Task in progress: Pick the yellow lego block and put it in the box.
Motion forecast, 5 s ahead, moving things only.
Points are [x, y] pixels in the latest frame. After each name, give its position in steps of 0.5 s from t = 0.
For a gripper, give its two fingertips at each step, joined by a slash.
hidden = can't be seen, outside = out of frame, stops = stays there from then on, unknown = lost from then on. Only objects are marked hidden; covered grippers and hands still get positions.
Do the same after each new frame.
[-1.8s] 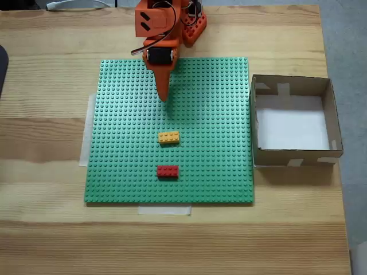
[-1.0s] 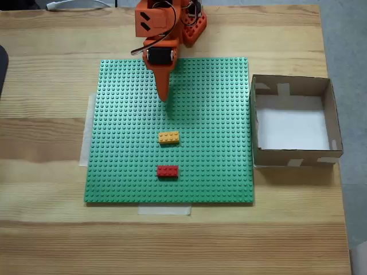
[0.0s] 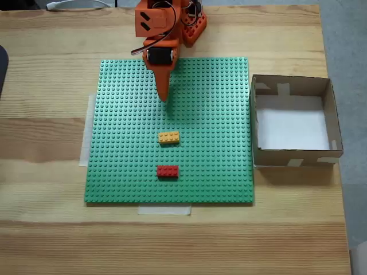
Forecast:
orange robot gripper: [164, 101]/[164, 99] [164, 101]/[164, 99] [164, 101]/[164, 99] [164, 101]/[164, 99] [164, 101]/[164, 99] [164, 101]/[164, 99] [164, 96]/[164, 95] [162, 91]/[162, 89] [164, 97]/[164, 93] [169, 134]/[168, 118] [171, 162]/[170, 136]

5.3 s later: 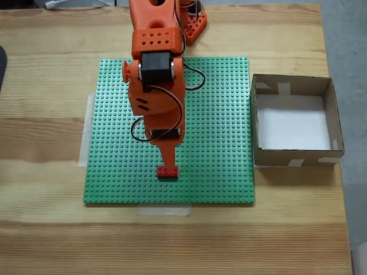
yellow lego block: hidden [169, 137] [169, 137] [169, 137] [169, 137] [169, 137] [169, 137] [168, 137] [168, 136] [183, 132] [235, 107]
orange robot gripper: [170, 170]/[169, 140] [171, 156]/[169, 128] [165, 143]/[164, 118] [166, 145]/[165, 121] [168, 149]/[167, 126] [171, 152]/[169, 130] [171, 150]/[169, 133] [167, 145]/[167, 134] [167, 144]/[166, 133] [183, 139]/[181, 128] [238, 113]/[233, 103]

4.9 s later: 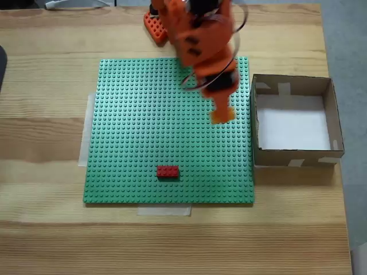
yellow lego block: [222, 115] [284, 75] [310, 86] [303, 96] [303, 106] [302, 117] [296, 128] [299, 131] stops
orange robot gripper: [224, 121]/[221, 111] [291, 80]/[283, 72] [315, 91]/[306, 83] [308, 101]/[299, 93] [309, 111]/[300, 103] [307, 122]/[298, 114] [302, 133]/[294, 125] [307, 140]/[293, 125] [300, 128]/[284, 111] [286, 105]/[270, 90] [259, 92]/[246, 79]

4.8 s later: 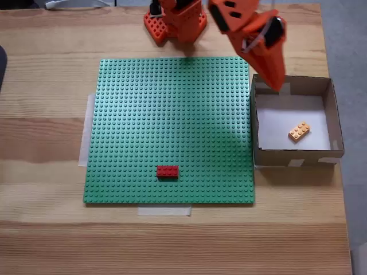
orange robot gripper: [277, 91]/[262, 77] [231, 94]/[223, 81] [186, 97]/[184, 86] [170, 108]/[170, 99] [164, 111]/[164, 105] [162, 111]/[162, 105] [162, 109]/[163, 105] [162, 107]/[163, 103] stops

